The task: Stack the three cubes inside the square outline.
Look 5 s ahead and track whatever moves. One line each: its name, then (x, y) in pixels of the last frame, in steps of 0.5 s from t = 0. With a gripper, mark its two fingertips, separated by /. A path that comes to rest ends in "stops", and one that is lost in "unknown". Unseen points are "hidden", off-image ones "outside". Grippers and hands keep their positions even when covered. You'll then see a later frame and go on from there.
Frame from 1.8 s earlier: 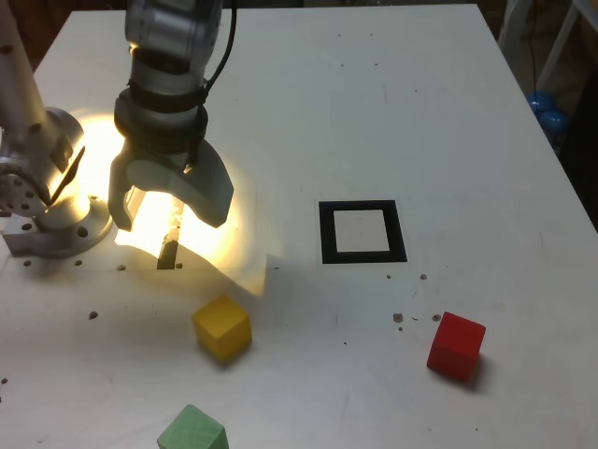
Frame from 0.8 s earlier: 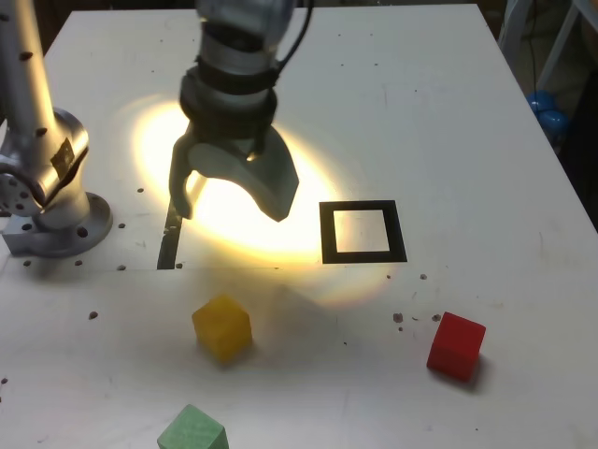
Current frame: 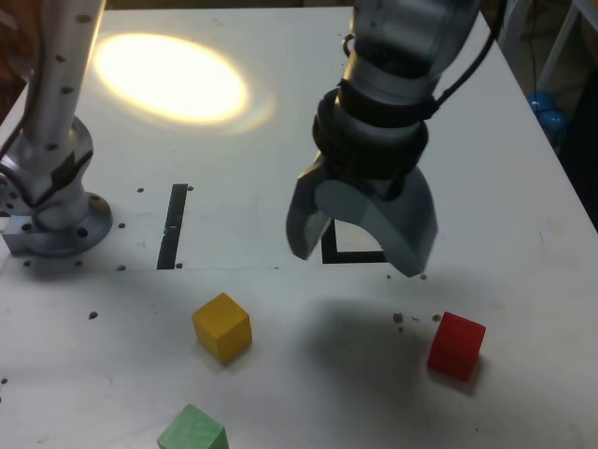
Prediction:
red cube: (457, 346) (457, 346) (457, 346) (455, 346) (447, 346) (423, 312) (385, 246) (359, 217) (352, 216) (357, 219) (361, 225)
gripper: (411, 289)/(320, 244) (484, 337)/(388, 288) (498, 371)/(409, 323) (471, 381)/(419, 353) (454, 368)/(423, 351) (435, 349)/(405, 333) (399, 255)/(368, 244) (368, 229)/(340, 222) (363, 231)/(335, 226) (387, 238)/(344, 230) (421, 245)/(339, 230)

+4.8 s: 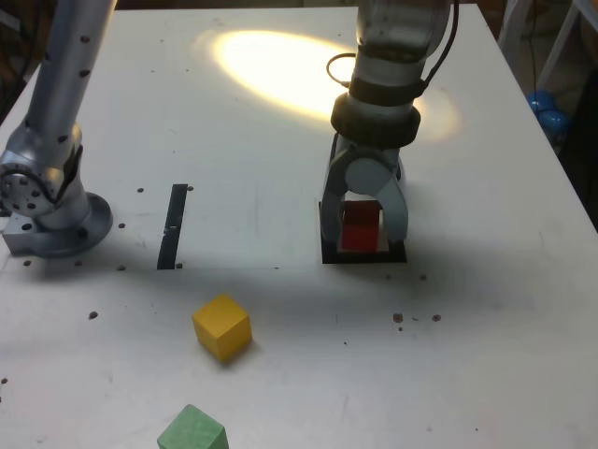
yellow cube: (222, 327) (222, 327) (222, 327) (222, 327) (222, 327) hidden hidden (245, 282) (308, 208) (347, 191) (356, 196)
gripper: (422, 247)/(340, 231) (396, 216)/(312, 203) (319, 251)/(238, 216) (263, 323)/(193, 268) (257, 361)/(196, 304) (228, 351)/(200, 326) (224, 348)/(201, 327) (255, 304)/(228, 286) (327, 224)/(295, 214) (365, 210)/(334, 202) (372, 221)/(342, 213)

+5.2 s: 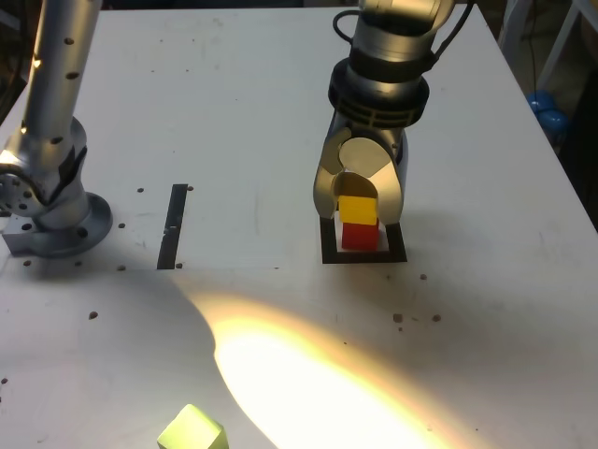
green cube: (193, 438) (193, 438) (193, 438) (193, 438) (193, 438) (193, 438) hidden hidden hidden hidden (306, 194)
gripper: (374, 218)/(344, 211) (425, 228)/(341, 207) (412, 210)/(326, 189) (344, 276)/(258, 232) (277, 357)/(193, 298) outside/(150, 394) outside/(150, 438) outside/(169, 437) outside/(168, 428) (242, 332)/(213, 312) (323, 213)/(292, 200)

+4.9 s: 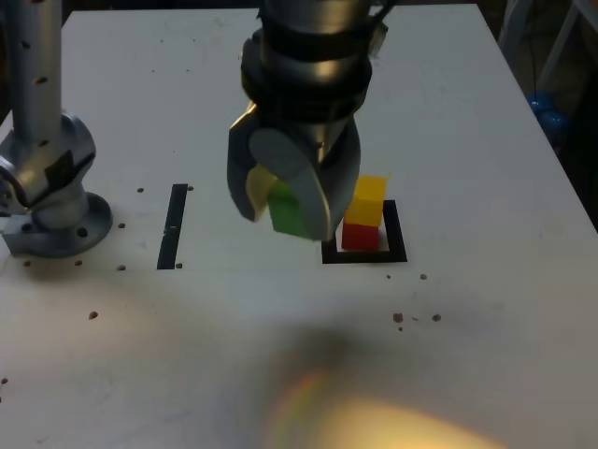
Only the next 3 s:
green cube: (296, 205) (344, 151) (356, 156) (363, 164) (370, 167) stops
gripper: (310, 226)/(279, 212) (359, 170)/(329, 161) (368, 178)/(340, 168) (377, 184)/(348, 174) (429, 196)/(343, 165) (380, 162)/(291, 132) (286, 160)/(200, 135)

